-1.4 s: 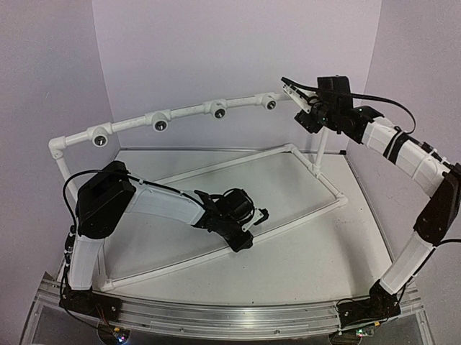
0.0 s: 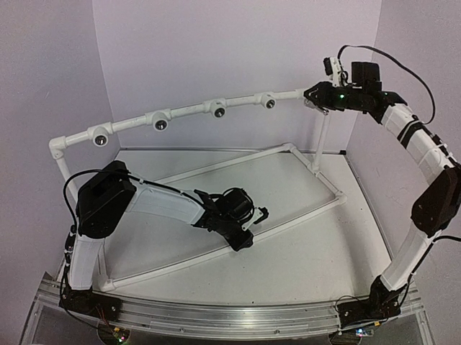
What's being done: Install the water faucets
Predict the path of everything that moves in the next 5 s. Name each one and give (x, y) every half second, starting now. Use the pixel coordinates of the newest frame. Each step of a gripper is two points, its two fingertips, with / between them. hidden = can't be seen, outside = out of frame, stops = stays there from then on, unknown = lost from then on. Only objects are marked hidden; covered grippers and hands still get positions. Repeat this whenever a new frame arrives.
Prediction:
right gripper: (304, 94)/(316, 103) (324, 87)/(333, 100) (339, 80)/(347, 97) (316, 86)/(331, 97) (312, 98)/(320, 105) (321, 99)/(321, 106) (334, 100)/(340, 115) (337, 101)/(346, 118) (326, 101)/(335, 114) (316, 101)/(324, 109) (314, 99)/(319, 105)

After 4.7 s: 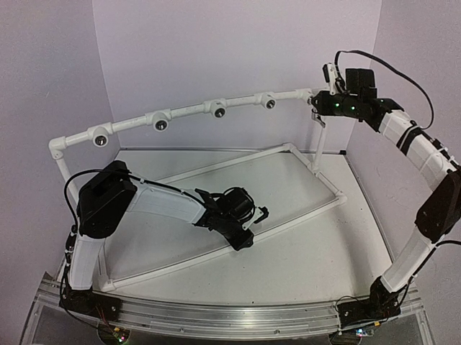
chrome faucet: (317, 112) (317, 111) (315, 111) hidden hidden hidden (317, 100) stops
right gripper: (311, 101)/(319, 107) (318, 96)/(320, 101) (325, 100)/(333, 112) (317, 103)/(327, 107) (310, 106)/(320, 101) (306, 103)/(319, 103) (304, 99)/(321, 107) (310, 92)/(317, 107) (321, 87)/(319, 107) (337, 91)/(344, 110) (346, 93)/(359, 111)

